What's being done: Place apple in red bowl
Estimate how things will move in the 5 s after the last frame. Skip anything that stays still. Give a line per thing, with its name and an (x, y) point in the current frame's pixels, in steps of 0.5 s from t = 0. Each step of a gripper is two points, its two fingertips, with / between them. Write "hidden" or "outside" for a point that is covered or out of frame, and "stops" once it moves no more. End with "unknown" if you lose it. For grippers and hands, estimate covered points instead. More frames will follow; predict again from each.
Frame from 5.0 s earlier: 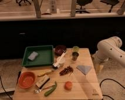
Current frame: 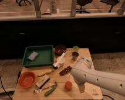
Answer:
robot's right gripper: (82, 90)/(75, 75) (80, 92)/(73, 76) (79, 94)/(71, 78) (78, 95)/(71, 79) (78, 95)/(71, 79) (77, 95)/(71, 79) (77, 94)/(71, 78) (77, 94)/(72, 78) stops

